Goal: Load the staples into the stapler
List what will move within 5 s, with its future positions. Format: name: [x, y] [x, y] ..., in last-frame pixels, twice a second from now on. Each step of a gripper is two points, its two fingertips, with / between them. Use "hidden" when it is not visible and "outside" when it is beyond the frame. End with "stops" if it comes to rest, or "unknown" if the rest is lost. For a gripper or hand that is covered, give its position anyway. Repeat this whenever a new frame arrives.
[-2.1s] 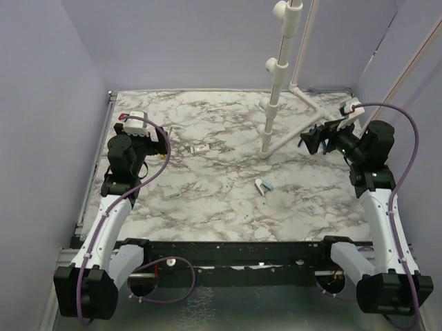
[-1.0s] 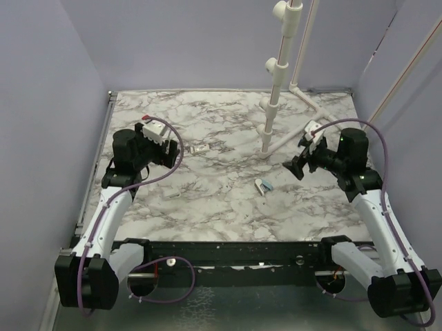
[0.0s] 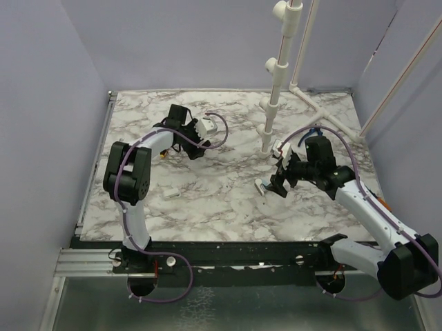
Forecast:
small white staple box: hidden hidden hidden [213, 194] [200, 196] [204, 195] [207, 194] [210, 194] [215, 193] [219, 193] [220, 193]
robot's left gripper: [195, 141]/[203, 155] [203, 153]/[204, 158] [213, 187]/[215, 204] [208, 178]/[212, 198] [192, 174]/[198, 190] [198, 172]/[203, 177] [198, 185]/[204, 188] [201, 188]/[206, 190] [214, 192]/[218, 193] [217, 194]/[219, 194] [218, 194]/[219, 194]
robot's right gripper: [267, 187]/[275, 166] [266, 188]/[275, 167] [257, 190]/[265, 172] [240, 191]/[247, 179] [225, 203]/[228, 187] [220, 207]/[222, 187] [213, 202]/[214, 183] [215, 200]/[215, 193] [225, 200]/[226, 194] stops

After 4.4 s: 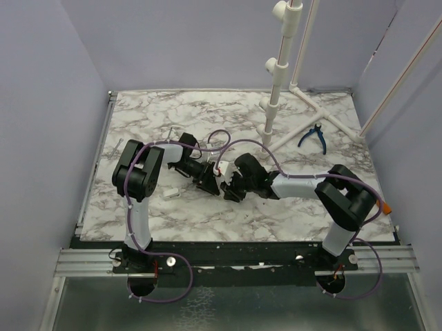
robot's left gripper: [217, 194]/[219, 194] [217, 194]/[219, 194] [218, 194]/[219, 194] [217, 193]/[219, 193] [217, 193]/[218, 193] [219, 192]/[219, 192] [218, 191]/[218, 191] [217, 188]/[217, 188] [210, 183]/[210, 183] [208, 182]/[209, 182] [200, 175]/[205, 177]
robot's right gripper: [225, 196]/[227, 191] [225, 196]/[227, 191] [225, 196]/[226, 191] [226, 195]/[227, 190] [225, 196]/[226, 190] [224, 195]/[225, 189] [225, 194]/[226, 188] [224, 191]/[226, 186] [226, 193]/[227, 186] [226, 195]/[228, 185] [232, 197]/[235, 185]

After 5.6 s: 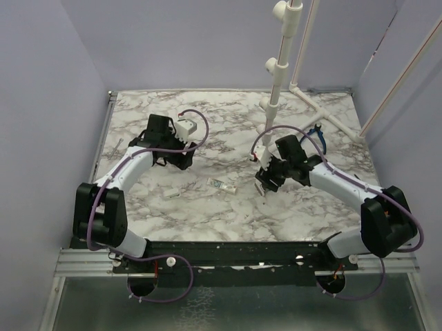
light blue stapler: [263, 186] [263, 186] [262, 182] [258, 172] [254, 153] [256, 150] [257, 152] [256, 165] [247, 181] [243, 177] [248, 170]
robot's left gripper: [176, 153]/[191, 163] [181, 152]/[195, 165] [186, 155]/[198, 171] [204, 158]/[214, 173] [238, 154]/[249, 163] [249, 153]/[257, 157] [254, 156]/[257, 158] [249, 170]/[250, 173] [237, 191]/[238, 195] [231, 181]/[232, 185] [239, 178]/[240, 181]
robot's right gripper: [262, 186]/[268, 174] [271, 195]/[274, 184] [269, 189]/[270, 186] [263, 174]/[264, 171] [257, 154]/[259, 151] [257, 155]/[259, 153] [262, 158]/[264, 156] [267, 163]/[269, 160] [270, 144]/[271, 142] [260, 174]/[268, 156] [254, 184]/[259, 162]

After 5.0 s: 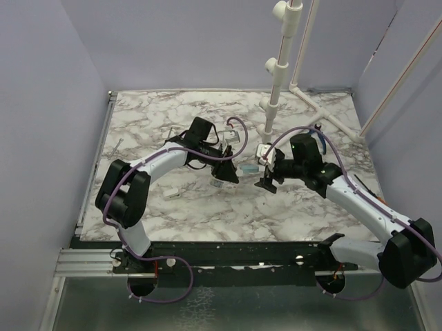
light blue stapler: [248, 170] [250, 174] [254, 181] [259, 190] [268, 191] [275, 191] [273, 183] [272, 177] stops
robot's left gripper: [239, 177]/[239, 181] [241, 182]/[242, 185] [243, 181]/[244, 186] [240, 176]/[243, 188] [222, 163]/[228, 176] [210, 158]/[219, 174] [201, 154]/[211, 173] [198, 155]/[208, 174] [181, 156]/[193, 176] [169, 175]/[176, 196] [173, 186]/[176, 198]
robot's right gripper: [255, 184]/[259, 161] [255, 174]/[256, 168] [261, 185]/[262, 180] [272, 191]/[274, 187] [286, 198]/[289, 196] [290, 191]/[292, 191] [285, 185]/[288, 186] [282, 180]/[287, 183] [284, 179]/[290, 180] [282, 176]/[287, 174] [281, 175]/[286, 173]

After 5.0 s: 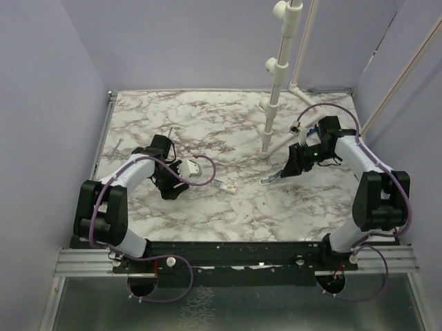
slim white staple tray: hidden hidden hidden [234, 171] [235, 170] [237, 165] [237, 167] [238, 168] [239, 168] [238, 169] [210, 165]
robot's left gripper: [173, 185]/[176, 198] [188, 180]/[189, 184] [226, 169]/[226, 174] [236, 167]/[236, 172] [234, 163]/[234, 168] [228, 162]/[228, 167] [226, 164]/[226, 172] [231, 158]/[231, 179] [233, 163]/[233, 171] [231, 167]/[231, 171] [200, 161]/[200, 165]
robot's right gripper: [281, 175]/[286, 173] [269, 183]/[271, 173] [238, 182]/[238, 167] [234, 179]/[234, 170] [239, 173]/[240, 167] [246, 168]/[247, 163] [247, 172]/[247, 166] [248, 172]/[249, 166] [248, 172]/[249, 167] [248, 177]/[251, 161] [250, 178]/[255, 159]

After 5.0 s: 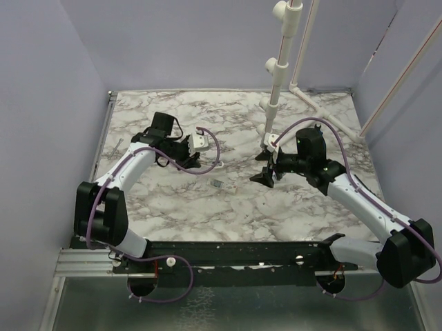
slim white staple tray: [211, 165] [202, 167] [198, 168] [198, 168] [198, 168] hidden hidden hidden hidden hidden hidden
robot's left gripper: [201, 161]/[201, 165] [190, 167]/[191, 170] [188, 164]/[188, 173] [184, 152]/[187, 170] [174, 139]/[189, 157] [202, 166]/[211, 178] [216, 180]/[221, 185] [217, 178]/[220, 181] [214, 181]/[219, 185] stops
robot's right gripper: [250, 178]/[255, 159] [251, 180]/[255, 161] [251, 180]/[255, 162] [248, 184]/[252, 166] [232, 191]/[235, 177] [249, 188]/[253, 173] [275, 172]/[285, 158] [275, 176]/[283, 161] stops

